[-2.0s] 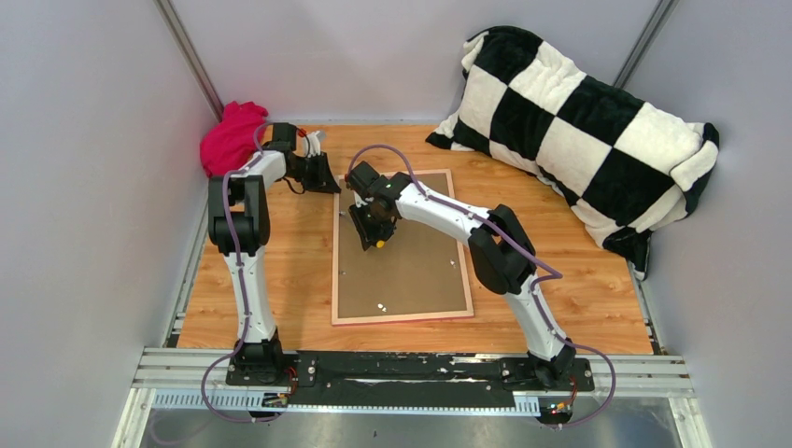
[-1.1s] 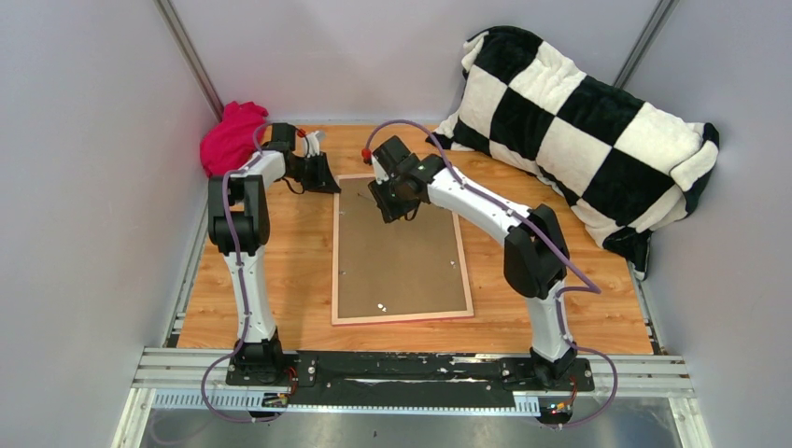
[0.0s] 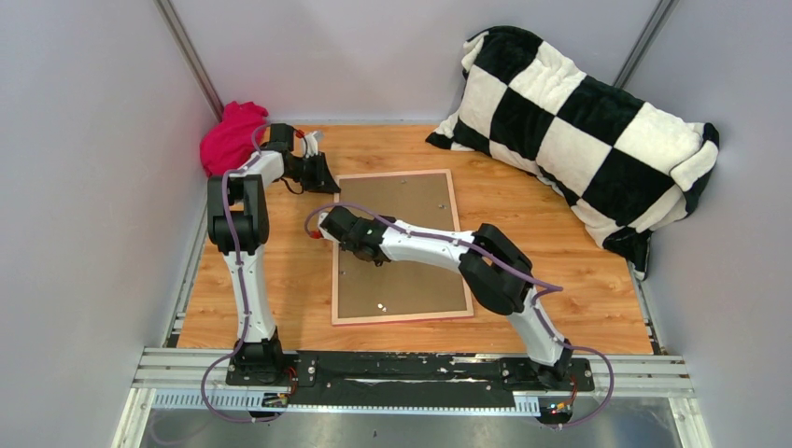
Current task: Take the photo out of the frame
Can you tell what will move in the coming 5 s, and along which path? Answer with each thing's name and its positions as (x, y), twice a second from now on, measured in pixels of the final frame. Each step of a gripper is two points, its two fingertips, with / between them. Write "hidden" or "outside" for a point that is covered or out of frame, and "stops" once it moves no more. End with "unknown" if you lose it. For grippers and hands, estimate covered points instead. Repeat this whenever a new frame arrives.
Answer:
yellow-handled screwdriver: hidden hidden hidden hidden (413, 204) (421, 219) (429, 232) (431, 227) (433, 222) (436, 218) (440, 215)
robot's left gripper: (335, 192)/(338, 191) (335, 192)/(338, 191) (335, 191)/(338, 191) (325, 190)/(345, 187) (364, 158)/(376, 186) (419, 216)/(415, 246) (430, 229)/(425, 247) (430, 239)/(430, 242) (438, 229)/(437, 231) stops
robot's right gripper: (378, 236)/(380, 227) (379, 228)/(382, 219) (383, 236)/(385, 227) (405, 223)/(410, 214) (427, 232)/(431, 223) (436, 246)/(438, 236) (437, 246)/(439, 236) (439, 245)/(441, 236) (444, 234)/(447, 225) (448, 237)/(454, 217) (446, 236)/(453, 212)

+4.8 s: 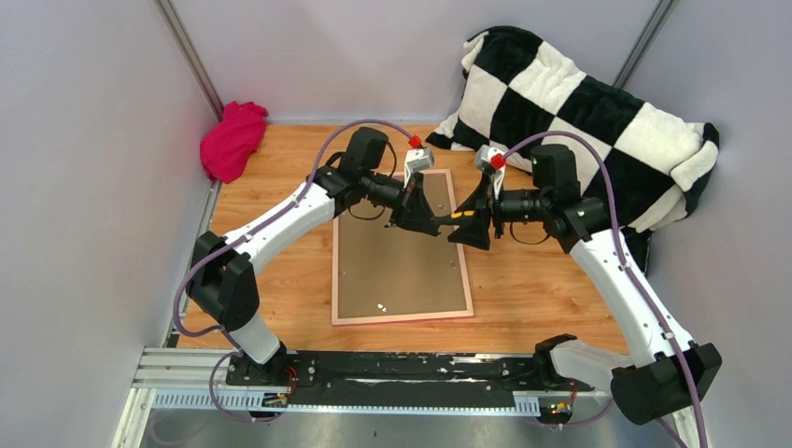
yellow-handled screwdriver: (441, 219) (439, 206) (440, 204) (438, 205) (433, 208) (422, 207) hidden hidden hidden hidden hidden
robot's left gripper: (438, 229)/(438, 231) (443, 217)/(443, 219) (441, 216)/(441, 217) (442, 216)/(442, 217) (442, 218)/(442, 220) (368, 148)/(380, 152) (330, 175)/(350, 177) (323, 189)/(344, 191) (322, 193)/(340, 194) (329, 191)/(345, 191) (334, 190)/(347, 190)
robot's right gripper: (448, 237)/(453, 214) (439, 217)/(446, 195) (436, 211)/(442, 191) (437, 203)/(440, 194) (438, 205)/(441, 198) (422, 198)/(429, 191) (370, 192)/(379, 186) (352, 203)/(361, 199) (352, 198)/(360, 194) (341, 221)/(343, 211) (338, 244)/(334, 235)

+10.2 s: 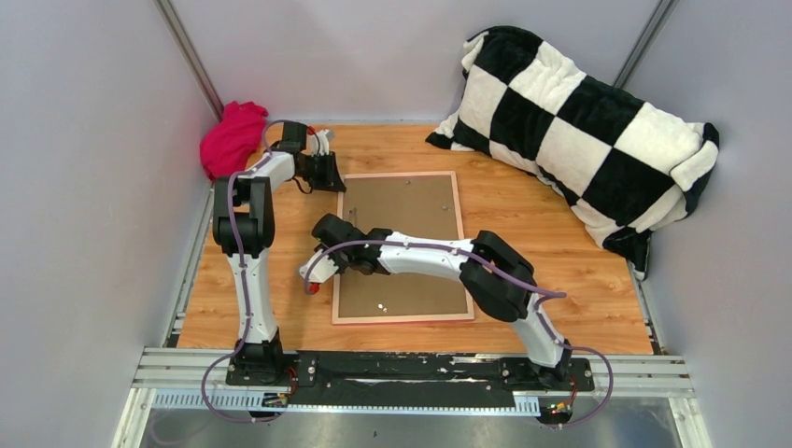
yellow-handled screwdriver: (350, 231) (351, 236) (340, 296) (341, 299) (343, 298) (343, 301) (342, 303) (336, 304) (332, 304) (334, 298) (336, 295)
robot's left gripper: (342, 190)/(346, 190) (342, 190)/(346, 189) (342, 190)/(346, 189) (342, 190)/(346, 190) (342, 190)/(346, 189) (342, 190)/(346, 189) (343, 190)/(346, 189) (343, 190)/(347, 189) (344, 188)/(348, 187) (356, 179)/(359, 179) (350, 188)/(353, 188)
robot's right gripper: (347, 236)/(341, 229) (351, 241)/(345, 232) (335, 300)/(328, 291) (332, 304)/(327, 295) (336, 303)/(331, 294) (333, 307)/(328, 298) (335, 314)/(329, 306) (333, 317)/(326, 309) (321, 312)/(313, 304) (325, 303)/(318, 295) (329, 301)/(322, 293)

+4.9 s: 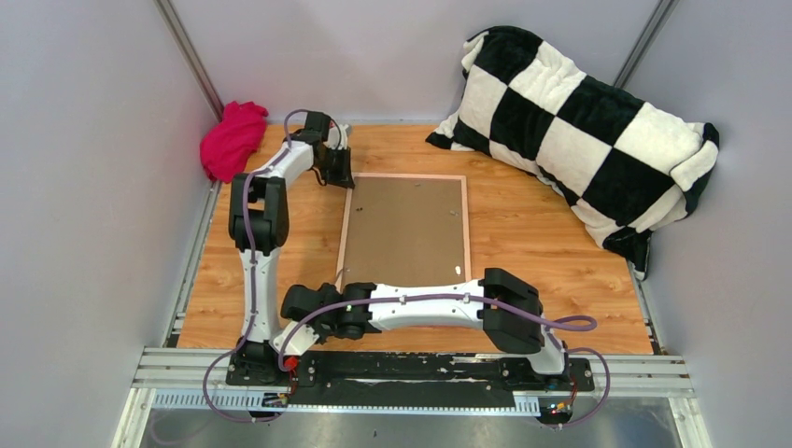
yellow-handled screwdriver: (335, 295) (337, 295) (338, 295) (338, 295) (335, 294) (333, 292) (338, 285) (340, 281) stops
robot's left gripper: (351, 186)/(354, 186) (346, 194)/(353, 194) (346, 212)/(353, 212) (349, 213)/(353, 213) (354, 201)/(358, 201) (357, 198)/(361, 198) stops

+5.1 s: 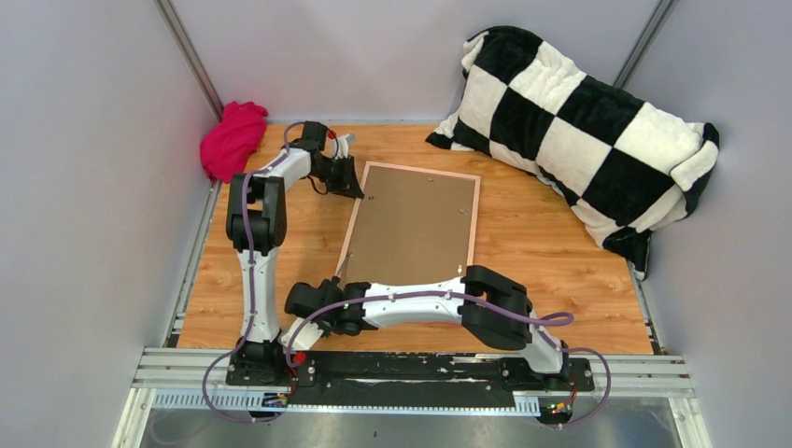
yellow-handled screwdriver: (338, 277) (338, 277) (339, 276) (339, 276) (339, 276) (340, 275) (343, 274) (356, 267) hidden hidden hidden
robot's right gripper: (331, 292)/(324, 285) (331, 290)/(324, 283) (332, 291)/(325, 284) (332, 291)/(325, 284) (332, 291)/(325, 284) (332, 291)/(325, 284) (336, 285)/(329, 278) (348, 283)/(341, 276) (353, 264)/(349, 254) (435, 198)/(439, 187) (504, 209)/(510, 200)

